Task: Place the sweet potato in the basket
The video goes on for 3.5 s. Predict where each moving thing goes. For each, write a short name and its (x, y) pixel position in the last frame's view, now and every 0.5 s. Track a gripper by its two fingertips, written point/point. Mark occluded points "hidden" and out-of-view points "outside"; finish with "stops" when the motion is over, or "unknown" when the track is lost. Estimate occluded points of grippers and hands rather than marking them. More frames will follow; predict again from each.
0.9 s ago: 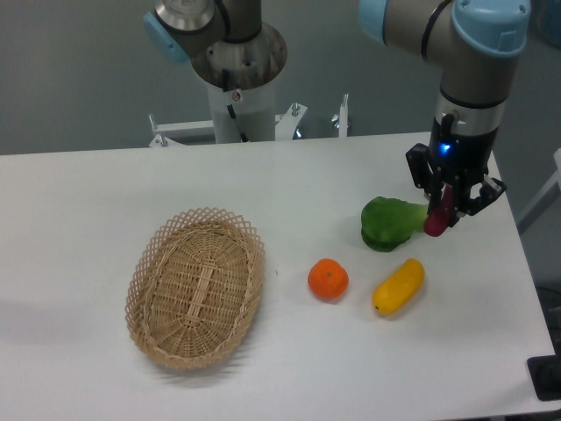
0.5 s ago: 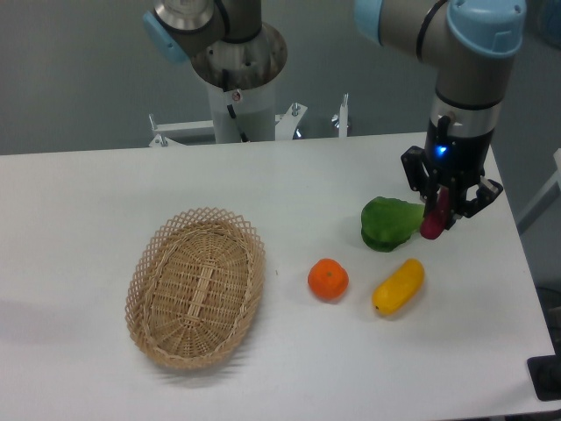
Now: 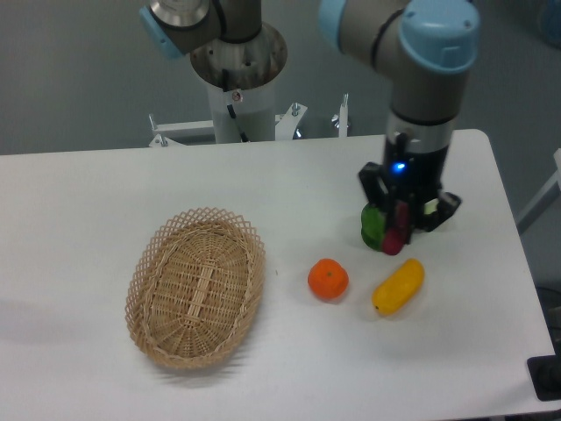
purple sweet potato: (397, 229) (288, 263) (212, 287) (198, 281) stops
gripper: (408, 236)/(397, 231) (298, 267)/(288, 263) (219, 294)/(211, 291) (200, 294)/(193, 290) (194, 289)/(188, 284) (198, 295)/(178, 278) (199, 306)/(165, 281) (262, 299)/(218, 282)

